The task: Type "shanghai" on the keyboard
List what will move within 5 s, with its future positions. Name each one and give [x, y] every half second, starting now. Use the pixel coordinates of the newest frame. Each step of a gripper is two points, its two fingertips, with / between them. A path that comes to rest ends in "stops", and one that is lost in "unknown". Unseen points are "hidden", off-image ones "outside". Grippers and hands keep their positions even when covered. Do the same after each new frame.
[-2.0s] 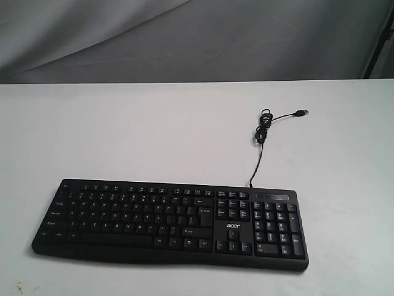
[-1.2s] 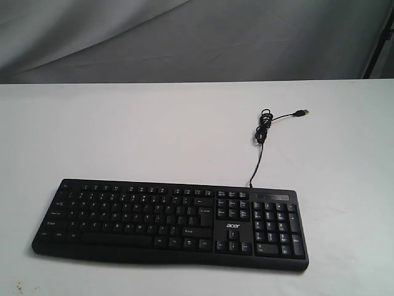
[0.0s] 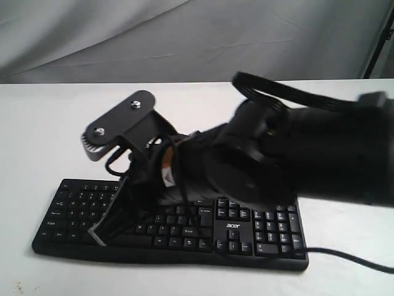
robot's right gripper: [125, 188]/[125, 188] [82, 194]/[82, 194] [73, 193]/[73, 193] [74, 205]/[74, 205] [70, 211]/[70, 211] [72, 212]/[72, 212] [73, 212]/[73, 212] [72, 211]/[72, 211] [101, 200]/[101, 200] [116, 209]/[116, 209] [120, 211]/[120, 211]

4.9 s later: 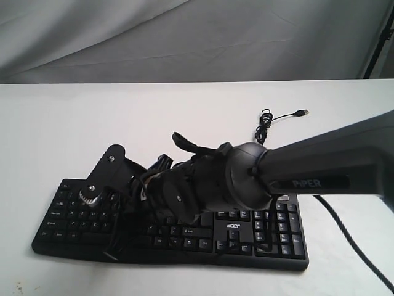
robot's right gripper: [119, 209]/[119, 209] [120, 211]/[120, 211] [90, 194]/[90, 194] [68, 208]/[68, 208] [62, 213]/[62, 213] [64, 215]/[64, 215] [82, 194]/[82, 194] [124, 214]/[124, 214] [128, 220]/[128, 220] [124, 224]/[124, 224] [110, 207]/[110, 207]

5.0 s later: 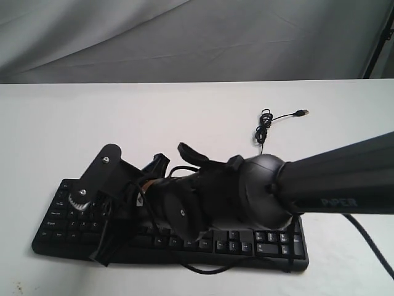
robot's right gripper: [110, 207]/[110, 207] [105, 208]/[105, 208] [110, 212]/[110, 212] [110, 205]/[110, 205] [120, 207]/[120, 207] [121, 208]/[121, 208] [121, 212]/[121, 212] [107, 202]/[107, 202] [64, 212]/[64, 212] [61, 209]/[61, 209] [63, 212]/[63, 212]

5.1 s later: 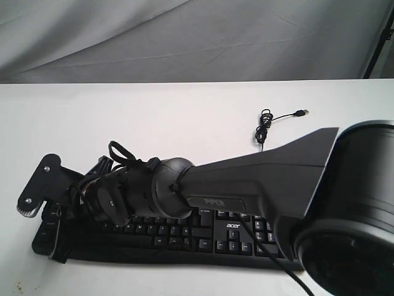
robot's right gripper: [63, 212]/[63, 212] [92, 195]/[92, 195] [138, 197]/[138, 197] [140, 197]/[140, 197] [142, 204]/[142, 204] [138, 186]/[138, 186] [198, 216]/[198, 216] [207, 211]/[207, 211] [232, 209]/[232, 209] [351, 200]/[351, 200] outside

